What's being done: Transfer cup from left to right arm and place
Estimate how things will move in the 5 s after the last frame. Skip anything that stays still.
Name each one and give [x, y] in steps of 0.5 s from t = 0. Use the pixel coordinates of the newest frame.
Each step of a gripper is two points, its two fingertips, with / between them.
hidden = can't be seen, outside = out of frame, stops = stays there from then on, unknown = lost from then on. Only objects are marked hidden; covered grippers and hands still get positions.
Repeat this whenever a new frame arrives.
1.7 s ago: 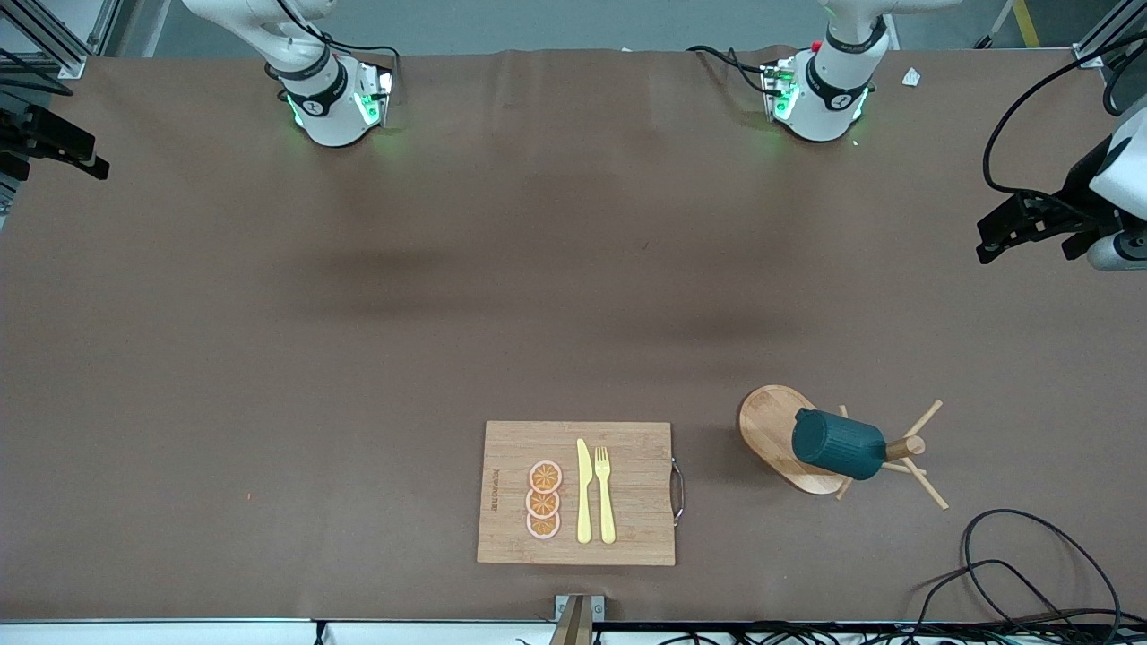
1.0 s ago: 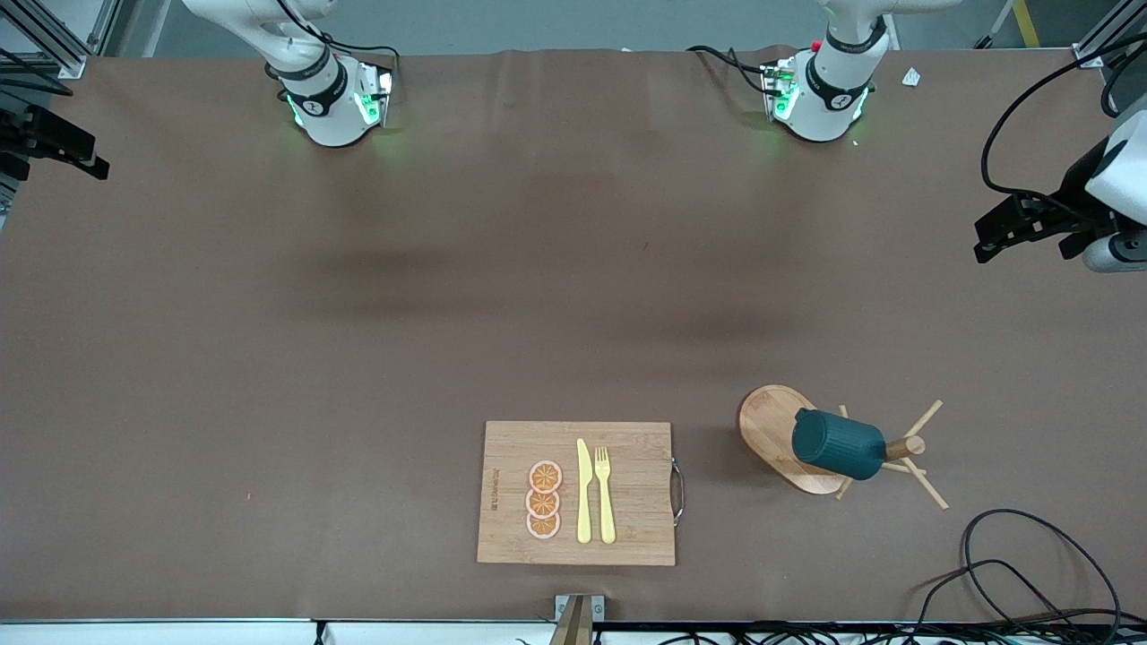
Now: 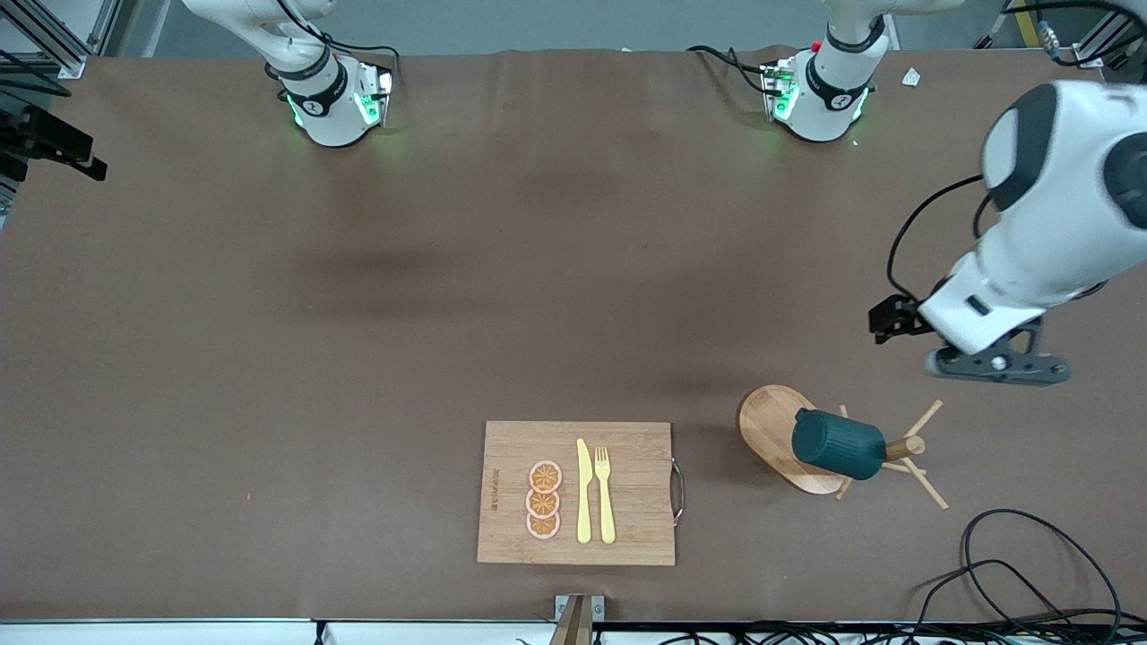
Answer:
robot's left gripper: [881, 337]/[951, 343] [839, 369]/[907, 397] [856, 386]/[919, 427] [854, 377]/[895, 434] [882, 389]/[903, 450] [865, 410]/[872, 470] [850, 419]/[857, 478] [841, 424]/[847, 481] [831, 426]/[839, 483] stops

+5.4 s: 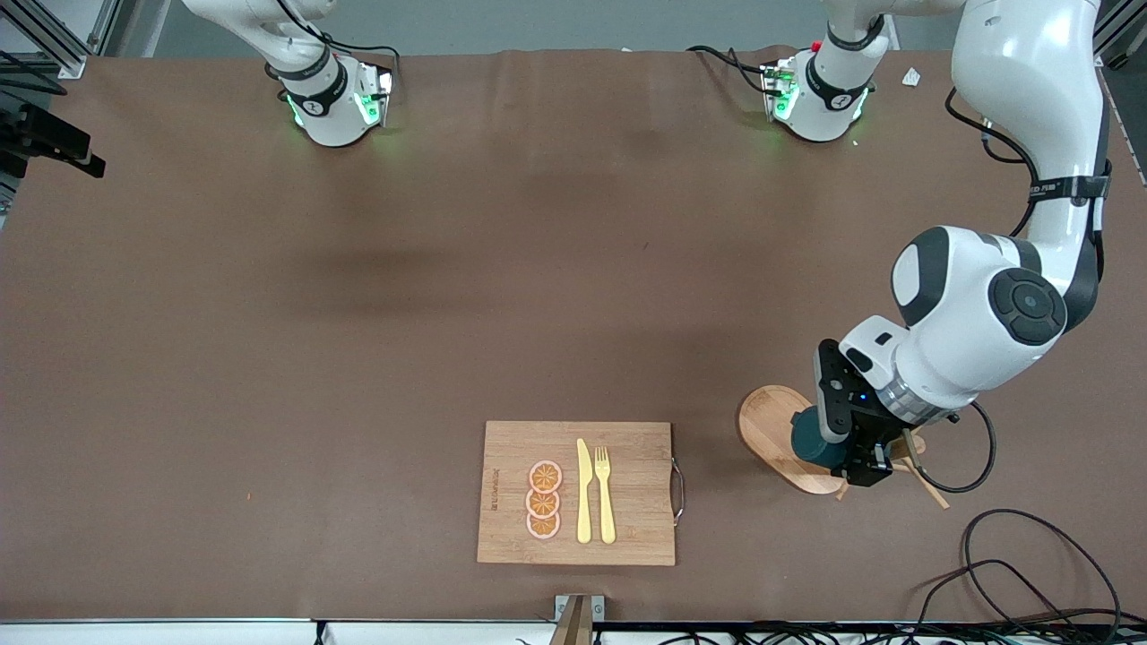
dark teal cup: [835, 439] [804, 426] [767, 407] [728, 384] [688, 361] [649, 347] [622, 329] [597, 310] [575, 293] stops
robot's left gripper: [830, 422]/[836, 473] [803, 407]/[807, 458] [778, 393]/[773, 442] [731, 381]/[718, 423] [694, 352]/[677, 388] [658, 337]/[632, 367] [627, 323]/[596, 348] [610, 311]/[577, 334] [587, 283]/[553, 303] stops
robot's right gripper: [28, 171]/[101, 170] [27, 171]/[100, 170] [26, 170]/[99, 170] [21, 170]/[94, 171] [34, 195]/[102, 197] [33, 236]/[97, 243] [40, 277]/[99, 288] [74, 309]/[130, 319] [125, 325]/[179, 337] [134, 328]/[187, 340] [137, 328]/[189, 341]

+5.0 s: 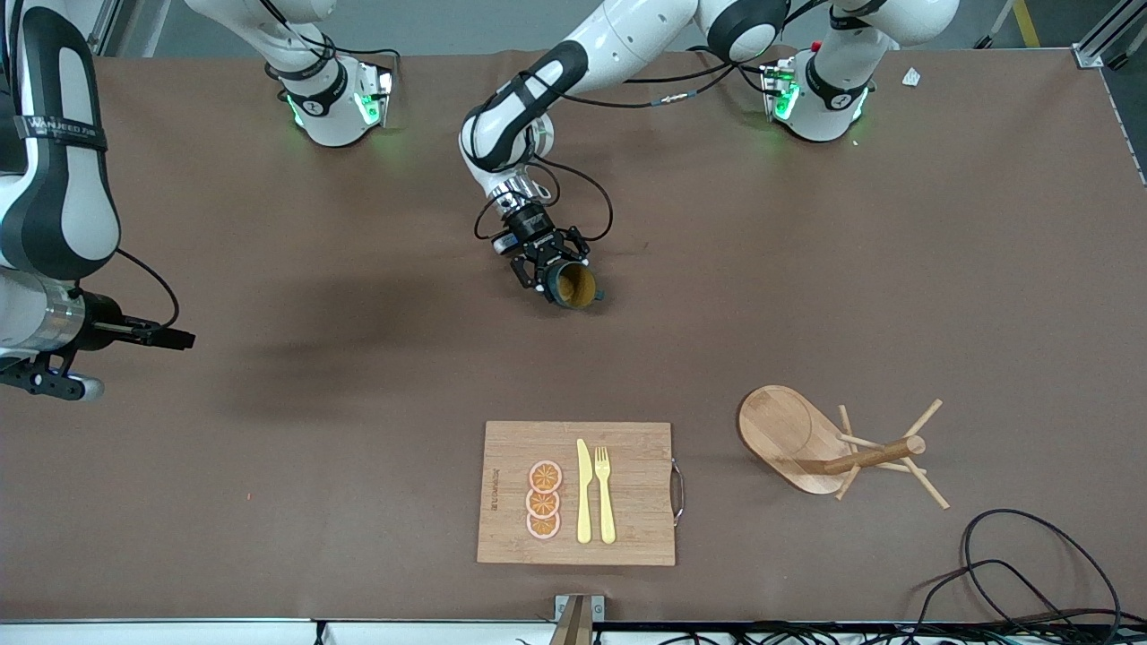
robot's left gripper: [586, 280]/[554, 299] [586, 280]/[554, 299] [586, 280]/[554, 298] [586, 279]/[554, 298] [587, 276]/[552, 298] [585, 271]/[550, 293] [582, 263]/[547, 286] [578, 250]/[544, 274] [603, 259]/[573, 292] [653, 299]/[645, 340] [694, 333]/[721, 372]
robot's right gripper: [136, 328]/[189, 341] [139, 328]/[190, 341] [139, 329]/[190, 342] [139, 329]/[191, 342] [140, 329]/[191, 342] [141, 329]/[192, 342] [141, 329]/[192, 342] [142, 330]/[193, 343] [168, 327]/[217, 348] [274, 312]/[313, 349] [381, 279]/[405, 328]

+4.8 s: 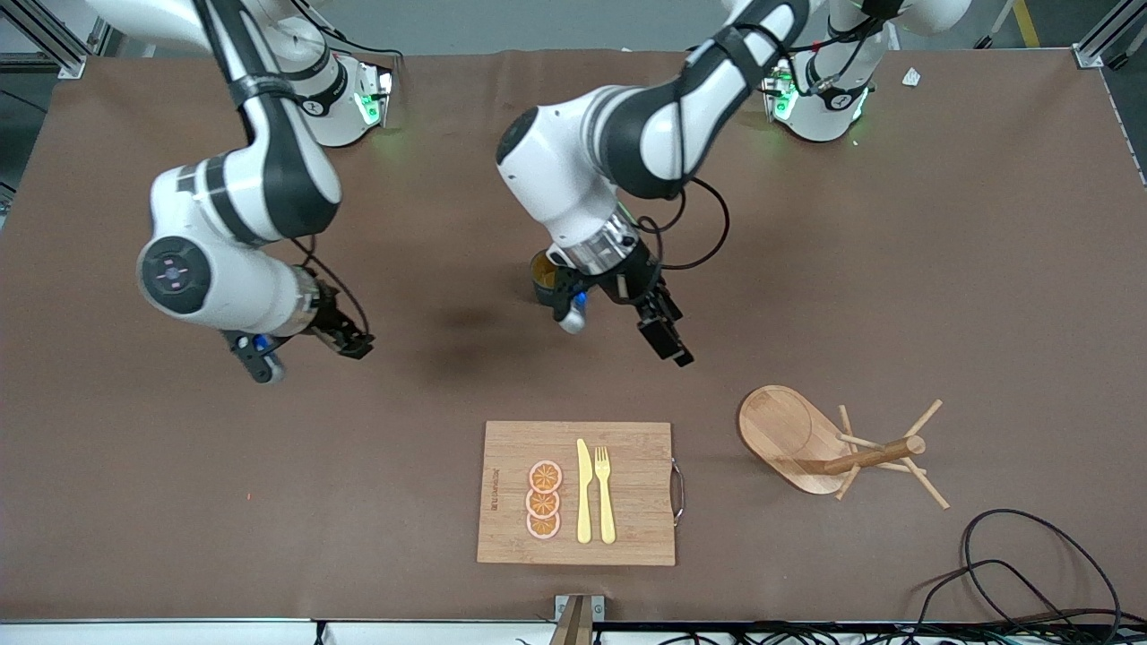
dark teal cup: [557, 278] [557, 278] [557, 278] [557, 278] [557, 278] [557, 278] [558, 278] [558, 282] [539, 290] [507, 298] [427, 308]
robot's left gripper: [676, 320]/[686, 360] [722, 343]/[770, 378] [807, 359]/[884, 376] [898, 365]/[978, 370] [970, 335]/[1049, 333] [930, 283]/[1008, 284] [928, 266]/[1006, 267] stops
robot's right gripper: [334, 295]/[367, 338] [426, 262]/[440, 315] [512, 232]/[511, 282] [543, 214]/[539, 260] [558, 212]/[553, 256] [558, 229]/[553, 268] [557, 249]/[556, 256] [554, 254]/[554, 257] [534, 273]/[536, 274] [489, 291]/[491, 292] [424, 306]/[426, 306]

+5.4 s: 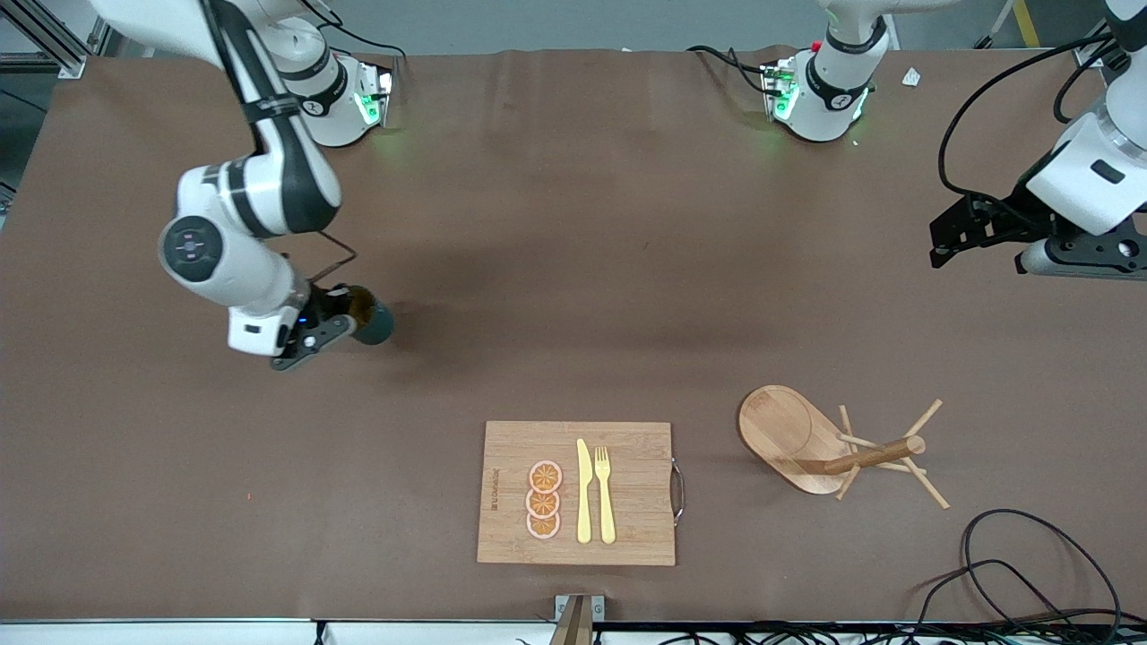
dark teal cup: [364, 315] [286, 328] [244, 327] [253, 327] stops
robot's right gripper: [332, 326]/[334, 325] [259, 344]/[260, 342] [222, 344]/[223, 342] [231, 343]/[231, 341] [244, 346]/[244, 343] [233, 355]/[243, 322] [177, 344]/[207, 298] [121, 296]/[176, 271] [74, 243]/[141, 233] [39, 228]/[111, 221] [59, 219]/[131, 220]

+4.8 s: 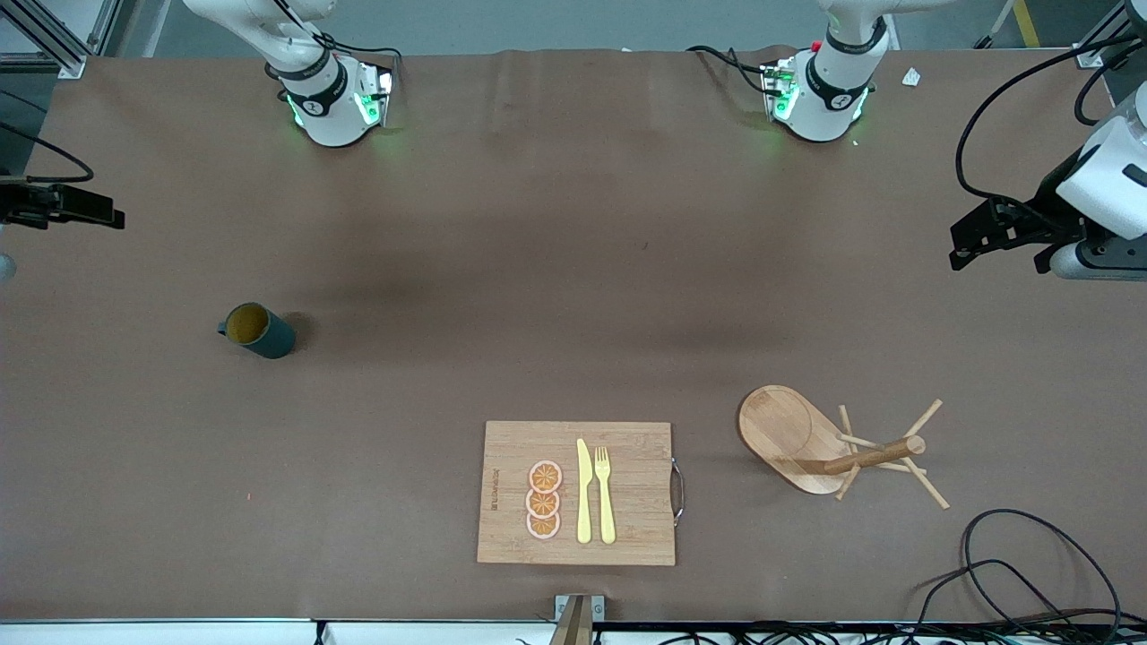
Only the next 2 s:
robot's right gripper: [49, 221]/[120, 221] [53, 213]/[125, 214] [50, 175]/[122, 180] [39, 169]/[112, 174] [32, 166]/[106, 170]

